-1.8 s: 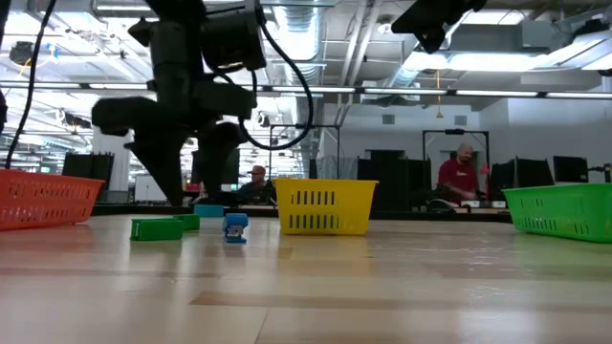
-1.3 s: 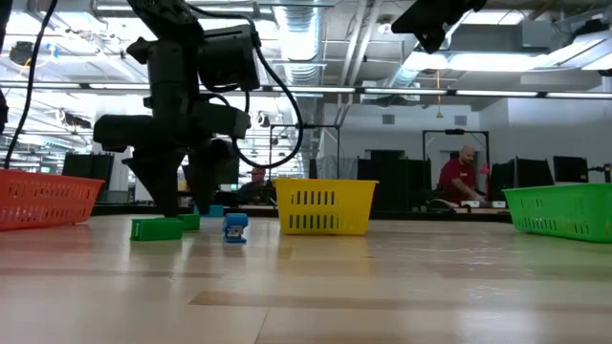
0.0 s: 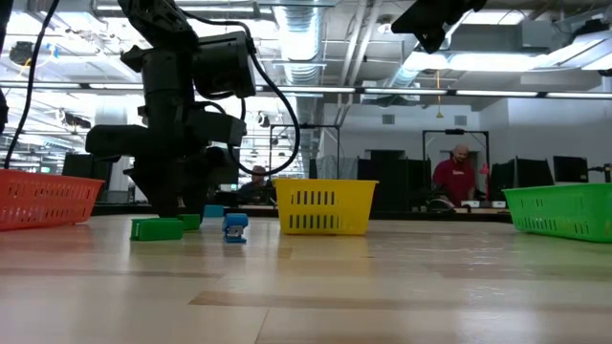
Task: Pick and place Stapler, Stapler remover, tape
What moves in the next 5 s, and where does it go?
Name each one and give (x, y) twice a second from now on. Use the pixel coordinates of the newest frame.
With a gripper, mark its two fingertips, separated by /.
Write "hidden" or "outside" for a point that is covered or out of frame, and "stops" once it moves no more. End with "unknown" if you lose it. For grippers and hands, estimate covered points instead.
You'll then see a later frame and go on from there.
small green stapler: (186, 223) (191, 218) (215, 157) (244, 97) (287, 33) hidden hidden hidden hidden hidden hidden
robot's left gripper: (197, 225)/(175, 229) (200, 222)/(180, 226) (229, 173)/(214, 175) (251, 107)/(242, 105) (299, 27)/(298, 24) outside outside outside outside outside outside
robot's right gripper: (392, 30)/(392, 30) (392, 30)/(392, 30) (391, 29)/(391, 29) (391, 29)/(391, 29) (389, 25)/(389, 25) (377, 9)/(378, 16) outside/(360, 28) outside/(331, 17) outside/(332, 10) outside outside

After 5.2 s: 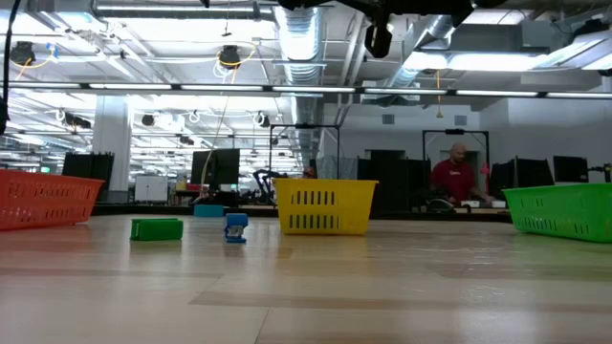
small green stapler: hidden hidden hidden (510, 91) (546, 133) (570, 183) hidden hidden hidden hidden hidden
robot's left gripper: outside outside outside outside outside outside (299, 8)/outside (280, 62)/(291, 53) (252, 126)/(272, 107) (264, 177)/(286, 159) (266, 203)/(290, 184)
robot's right gripper: outside outside (402, 17)/(401, 25) (494, 90)/(493, 95) (558, 144)/(555, 146) (577, 174)/(568, 179) (537, 143)/(527, 156) (443, 86)/(443, 105) (429, 93)/(432, 111) (414, 91)/(418, 110) (409, 88)/(415, 107)

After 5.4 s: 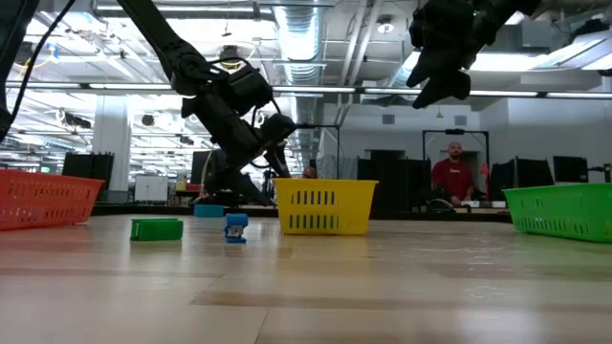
white stapler: hidden hidden hidden hidden hidden hidden (282, 157) (250, 118) (197, 111) (146, 86) (51, 94)
robot's left gripper: (269, 205)/(291, 187) (275, 203)/(292, 189) (280, 209)/(294, 199) (287, 203)/(293, 198) (289, 201)/(292, 199) (291, 196)/(292, 196) (279, 139)/(279, 139) (252, 89)/(252, 89) (192, 95)/(192, 95) (143, 67)/(143, 67) (49, 72)/(49, 72)

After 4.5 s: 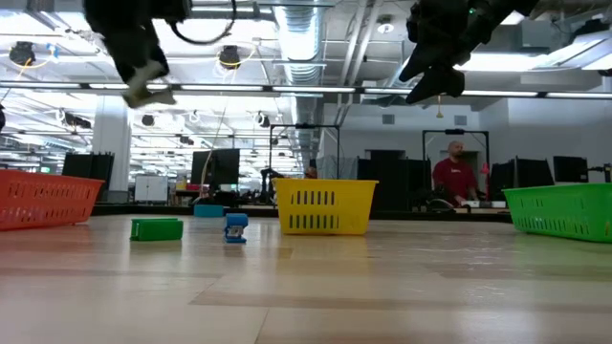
white stapler: (146, 86) (51, 94) (2, 110) (7, 114) hidden hidden hidden hidden hidden hidden hidden
robot's left gripper: (143, 67)/(143, 67) (49, 72)/(49, 72) outside (5, 96)/(5, 96) (25, 101)/(13, 89) (121, 79)/(109, 54) (153, 116)/(146, 95) (196, 102)/(195, 80) (187, 157)/(198, 143) (181, 169)/(206, 152) (156, 186)/(182, 174)

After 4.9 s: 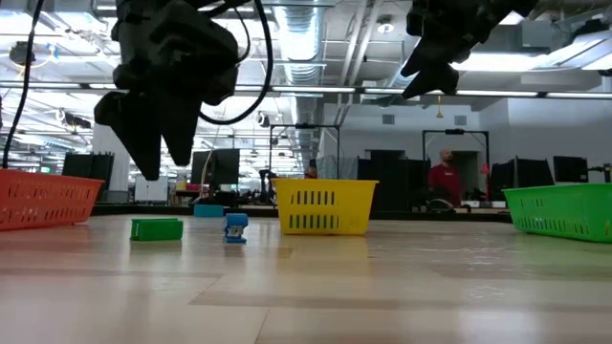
green stapler: (157, 229) (157, 229) (157, 229) (155, 229) (209, 145) hidden hidden hidden hidden hidden hidden
robot's left gripper: (153, 181)/(179, 167) (144, 233)/(169, 232) (147, 232)/(163, 231) (151, 232)/(159, 231) (192, 165)/(198, 160) (311, 10)/(313, 1) outside outside stops
robot's right gripper: (403, 76)/(403, 96) (403, 77)/(403, 97) (403, 77)/(404, 97) (402, 76)/(403, 97) (395, 44)/(393, 69) outside/(383, 4) outside outside outside outside outside

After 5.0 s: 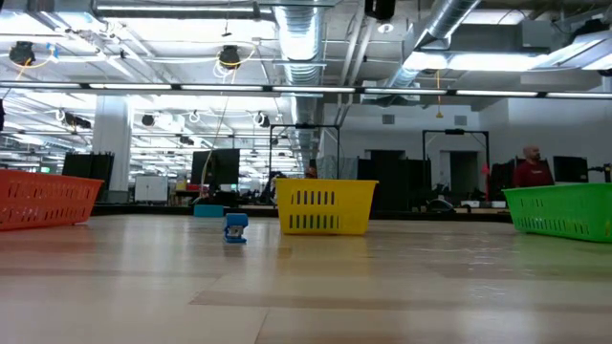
green stapler: hidden hidden hidden hidden hidden hidden hidden hidden (538, 28) (570, 86) (581, 122)
robot's right gripper: outside outside outside outside outside outside outside outside (548, 14)/(534, 38) (577, 81)/(563, 98) (598, 125)/(584, 140)

